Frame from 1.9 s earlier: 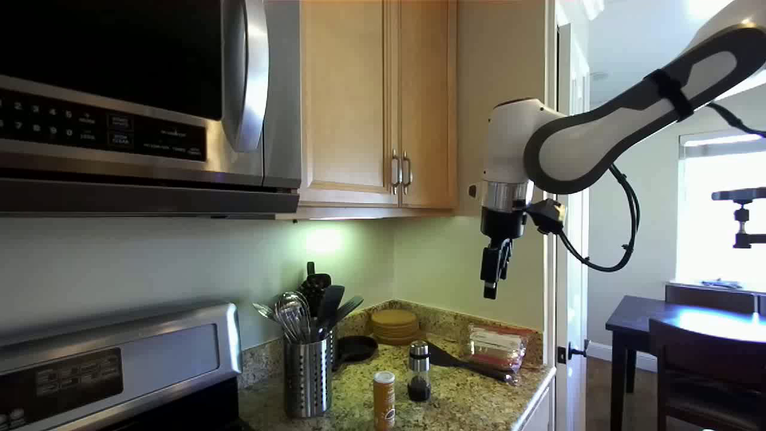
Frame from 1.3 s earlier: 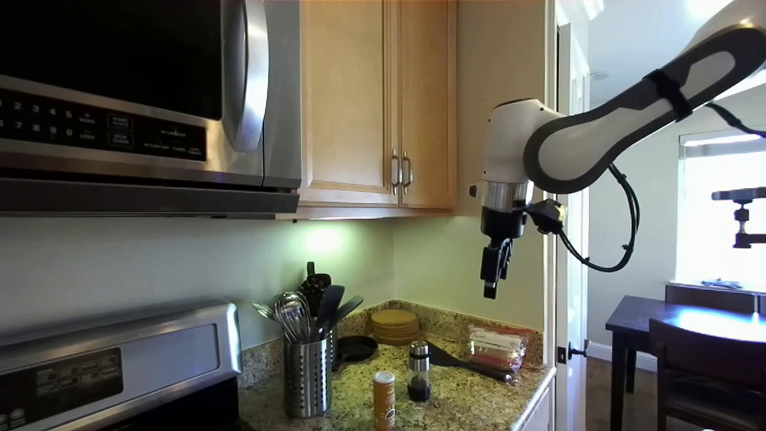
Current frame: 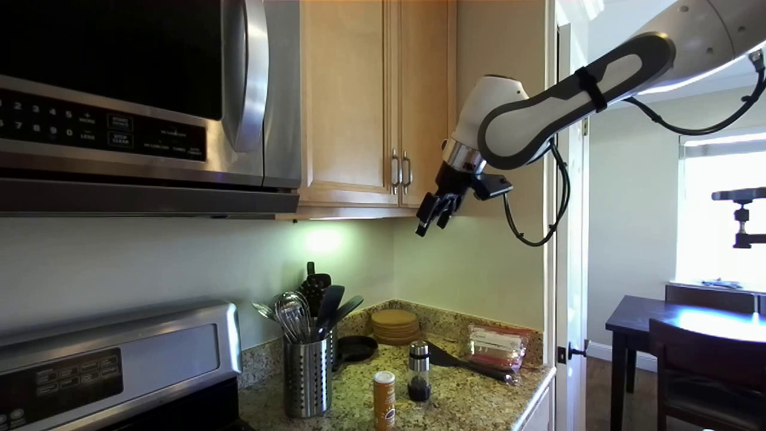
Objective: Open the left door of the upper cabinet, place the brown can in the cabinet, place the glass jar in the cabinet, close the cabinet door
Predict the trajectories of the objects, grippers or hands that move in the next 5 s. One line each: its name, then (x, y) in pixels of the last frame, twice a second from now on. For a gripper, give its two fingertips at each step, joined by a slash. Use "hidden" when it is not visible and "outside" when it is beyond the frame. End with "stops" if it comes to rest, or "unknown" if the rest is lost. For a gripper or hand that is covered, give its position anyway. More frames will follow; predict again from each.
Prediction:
wooden cabinet door: (349, 102) (349, 102) (349, 102) (349, 102) (349, 102) (349, 102) (349, 102) (349, 102) (355, 102) (361, 102) (370, 102)
gripper: (440, 226)/(421, 234) (437, 215)/(418, 222) (426, 199)/(406, 204) (421, 178)/(399, 179) (419, 178)/(396, 175) (408, 178)/(389, 175) (400, 174)/(393, 173) (400, 174)/(396, 174) (405, 173)/(401, 173) (422, 171)/(417, 171) (438, 167)/(427, 167)

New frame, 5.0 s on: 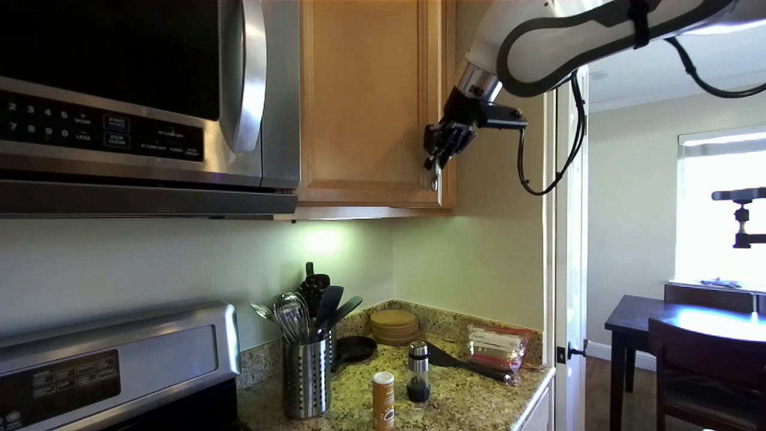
wooden cabinet door: (370, 102) (382, 101) (372, 100) (352, 99) stops
gripper: (438, 167)/(427, 167) (455, 166)/(431, 164) (486, 186)/(465, 190) (487, 190)/(465, 200) (475, 215)/(449, 229) (438, 261)/(411, 275) (419, 300)/(394, 315) (419, 304)/(394, 320) (425, 329)/(401, 347) (424, 352)/(399, 371) (416, 373)/(390, 393)

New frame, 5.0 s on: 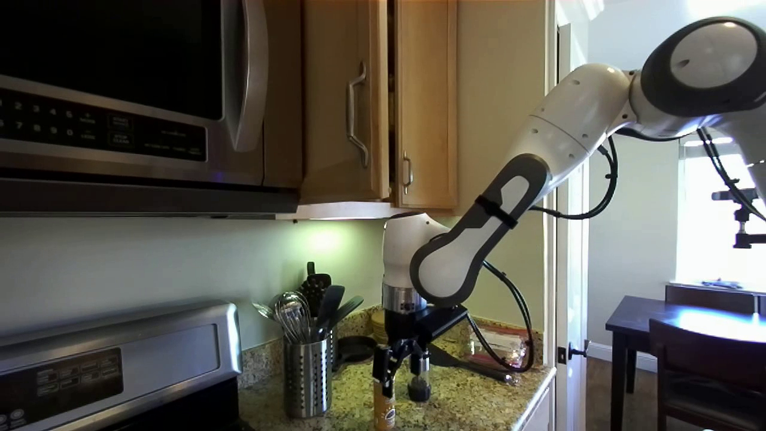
brown can: (384, 401) (384, 401) (383, 400) (381, 399) (380, 398) (381, 396) (383, 394) (386, 384) (387, 343) (388, 301) (387, 255)
gripper: (416, 373)/(390, 393) (406, 381)/(381, 403) (398, 382)/(374, 403) (397, 381)/(373, 402) (394, 380)/(370, 401) (388, 382)/(371, 396) (392, 380)/(379, 392) (394, 374)/(380, 385) (396, 338)/(382, 346) (396, 290)/(383, 296) (396, 244)/(383, 248)

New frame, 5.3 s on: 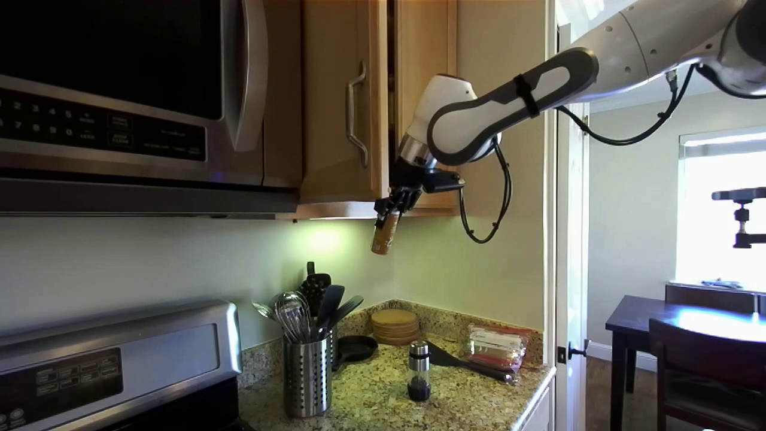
brown can: (387, 230) (384, 207) hidden hidden hidden hidden hidden hidden hidden hidden hidden
gripper: (393, 223)/(380, 226) (389, 188)/(377, 190) (384, 159)/(372, 160) (371, 161)/(360, 164) (358, 169)/(348, 171) (351, 174)/(341, 177) (360, 176)/(349, 179) (364, 183)/(347, 188) (364, 180)/(346, 185) (365, 180)/(345, 185) (362, 187)/(339, 192)

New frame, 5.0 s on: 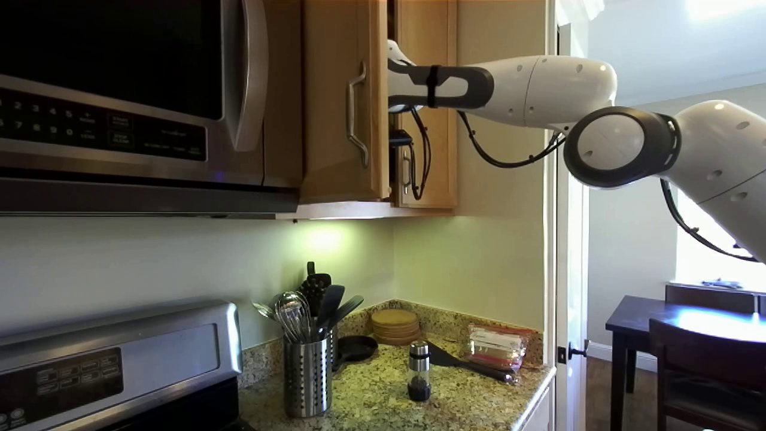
gripper: (362, 187)/(339, 192) (371, 202)/(347, 208) (383, 212)/(358, 217) (405, 248)/(380, 256) (424, 280)/(399, 291) (424, 278)/(400, 289) (432, 292)/(408, 303) (447, 326)/(424, 338) (453, 347)/(431, 359) (454, 350)/(431, 362) (446, 355)/(422, 366)

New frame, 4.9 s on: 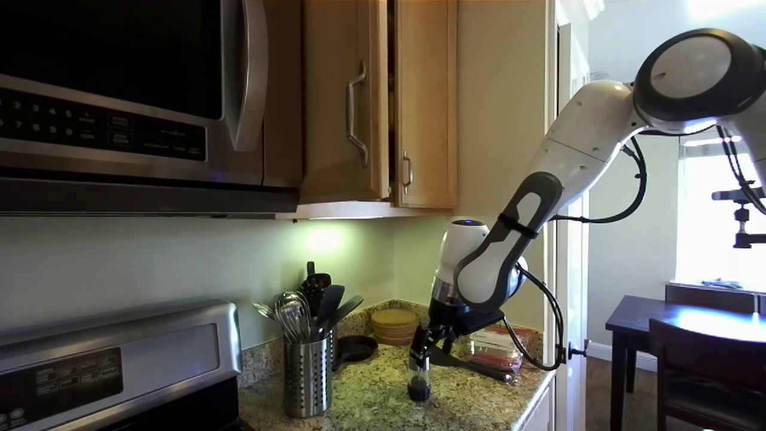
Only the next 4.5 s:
glass jar: (419, 372) (419, 372) (419, 372) (419, 372) (419, 372) (416, 373) (409, 363) (404, 336) (401, 298) (397, 263)
gripper: (446, 353)/(422, 364) (447, 357)/(424, 368) (438, 365)/(415, 376) (432, 359)/(408, 369) (427, 362)/(411, 369) (426, 362)/(411, 368) (416, 356)/(401, 362) (411, 330)/(397, 335) (409, 295)/(395, 300) (404, 257)/(390, 260)

